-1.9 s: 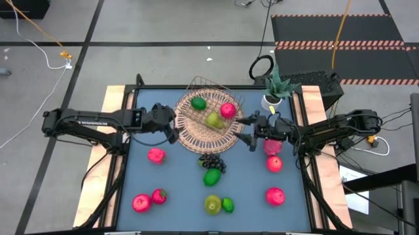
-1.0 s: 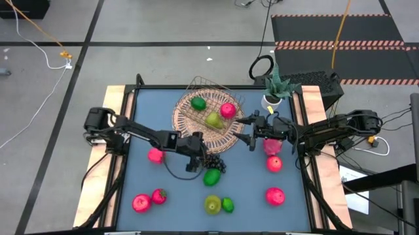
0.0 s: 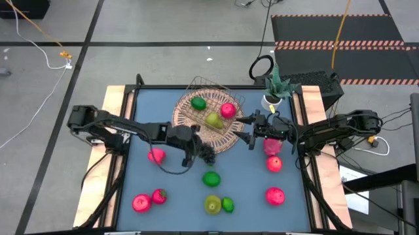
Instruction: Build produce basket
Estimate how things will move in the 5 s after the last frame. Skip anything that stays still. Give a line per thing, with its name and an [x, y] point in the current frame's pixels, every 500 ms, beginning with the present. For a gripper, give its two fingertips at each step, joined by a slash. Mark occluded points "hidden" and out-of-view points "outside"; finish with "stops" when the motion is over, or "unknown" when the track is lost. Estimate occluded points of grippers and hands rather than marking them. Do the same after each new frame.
dark grape bunch: [205, 153] [203, 120] [203, 94] [206, 98] stops
green avocado: [211, 179] [212, 178] [212, 177] [212, 177] [212, 177] [212, 177] [212, 177] [212, 177] [211, 176] [207, 164] [206, 123]
robot's left gripper: [208, 150]/[208, 151] [203, 107]/[204, 108] [203, 87]/[204, 88] [200, 85]/[206, 94] [210, 124]/[211, 137] [212, 143]/[212, 157] [219, 164]/[217, 178] [215, 169]/[212, 183] [213, 171]/[210, 182] [209, 158]/[207, 169] [208, 114]/[211, 125]
robot's right gripper: [233, 131]/[236, 120] [233, 128]/[236, 117] [233, 126]/[237, 115] [234, 123]/[238, 113] [234, 124]/[238, 113] [234, 125]/[237, 114] [233, 134]/[236, 122] [234, 144]/[235, 131] stops

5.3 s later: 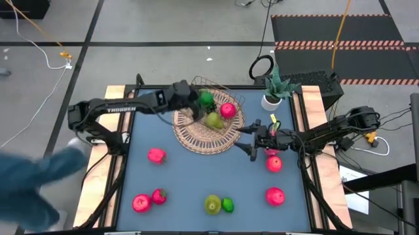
green avocado: [205, 99] [199, 104] [201, 106] [200, 112] stops
pink dragon fruit: [273, 142] [273, 142] [273, 142] [273, 142] [273, 142] [273, 142] [273, 142] [273, 143] [274, 146] [274, 145] [269, 132]
robot's left gripper: [203, 93]/[208, 103] [195, 100]/[200, 109] [201, 98]/[208, 111] [227, 113]/[228, 132] [250, 113]/[254, 128] [264, 117]/[272, 129] [271, 130]/[279, 141] [265, 137]/[274, 149] [266, 140]/[273, 153] [268, 144]/[271, 150] [266, 128]/[268, 136]
robot's right gripper: [233, 143]/[236, 130] [233, 142]/[237, 130] [234, 142]/[237, 130] [237, 144]/[240, 129] [258, 119]/[267, 106] [279, 106]/[287, 94] [280, 105]/[287, 94] [281, 107]/[287, 95] [281, 107]/[286, 95] [281, 107]/[286, 95] [281, 112]/[285, 98]

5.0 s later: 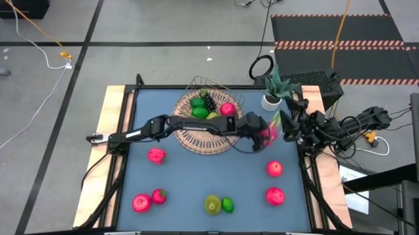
pink dragon fruit: [269, 132] [252, 111] [234, 91] [221, 97] [220, 95] [215, 99] stops
red bell pepper: [156, 155] [156, 155] [156, 155] [156, 155] [156, 155] [156, 155] [156, 155] [156, 155] [158, 155] [167, 152] [180, 144]
robot's left gripper: [266, 128]/[268, 136] [249, 95]/[253, 103] [228, 91]/[233, 99] [213, 96]/[219, 102] [215, 93]/[224, 101] [208, 99]/[217, 114] [187, 131]/[191, 147] [158, 140]/[163, 152] [151, 148]/[152, 163] [159, 150]/[161, 161] [177, 140]/[178, 146]
robot's right gripper: [281, 112]/[285, 98] [285, 124]/[285, 107] [282, 121]/[283, 105] [281, 120]/[283, 104] [279, 115]/[281, 100] [264, 107]/[268, 95] [252, 118]/[253, 106] [232, 135]/[235, 125] [230, 139]/[232, 128] [230, 141]/[232, 130] [230, 142]/[232, 132]

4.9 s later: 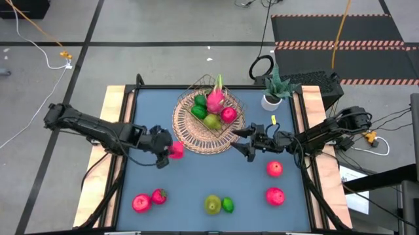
red bell pepper: [175, 150] [196, 101] [196, 91] [192, 97] stops
red strawberry: [159, 196] [159, 196] [159, 196] [159, 196] [159, 196] [159, 196] [159, 196] [159, 196] [160, 196] hidden [201, 131]
robot's left gripper: [173, 145]/[174, 152] [192, 96]/[195, 102] [196, 84]/[201, 90] [195, 87]/[202, 96] [190, 109]/[196, 121] [166, 152]/[172, 161] [159, 191]/[162, 199] [158, 189]/[163, 203] [159, 189]/[162, 202] [173, 169]/[178, 182] [189, 145]/[194, 158]
robot's right gripper: [230, 143]/[232, 132] [230, 141]/[232, 130] [230, 145]/[232, 133] [230, 146]/[233, 134] [230, 146]/[232, 134] [230, 152]/[232, 140] [232, 161]/[233, 148] stops

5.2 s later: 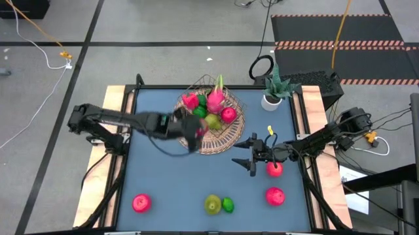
red strawberry: [201, 131] [201, 99] [199, 110] stops
yellow-green pear: [213, 204] [213, 204] [213, 204] [213, 204] [213, 204] [213, 204] [213, 204] [213, 204] [213, 204] [213, 201] [216, 154]
robot's left gripper: [198, 119]/[204, 133] [197, 91]/[207, 102] [199, 95]/[210, 107] [208, 111]/[217, 125] [207, 144]/[212, 162] [222, 167]/[222, 186] [218, 179]/[213, 198] [213, 197]/[206, 211] [218, 200]/[212, 213] [217, 201]/[214, 209] [215, 149]/[217, 158]
robot's right gripper: [232, 158]/[233, 145] [232, 160]/[233, 146] [232, 159]/[233, 146] [232, 159]/[233, 146] [232, 160]/[233, 147] [235, 162]/[236, 147] [240, 157]/[244, 143] stops

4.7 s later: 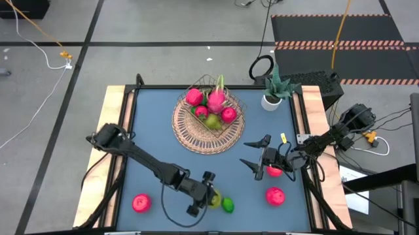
yellow-green pear: [213, 199] [218, 124] [219, 123] [221, 121] stops
small green lime: [228, 205] [228, 205] [228, 205] [228, 205] [228, 205] [228, 205] [228, 205] [228, 200] [229, 192] [229, 183] [223, 143]
robot's left gripper: [218, 196]/[214, 204] [217, 119]/[221, 128] [216, 98]/[222, 104] [216, 99]/[224, 112] [223, 144]/[226, 159] [228, 188]/[226, 203] [232, 193]/[231, 209] [230, 196]/[228, 211] [233, 198]/[230, 210] [235, 188]/[232, 201] [224, 138]/[224, 150]
robot's right gripper: [240, 158]/[244, 144] [240, 158]/[244, 144] [240, 158]/[244, 144] [240, 158]/[244, 144] [240, 158]/[244, 144] [240, 159]/[243, 146] [244, 173]/[244, 159] stops

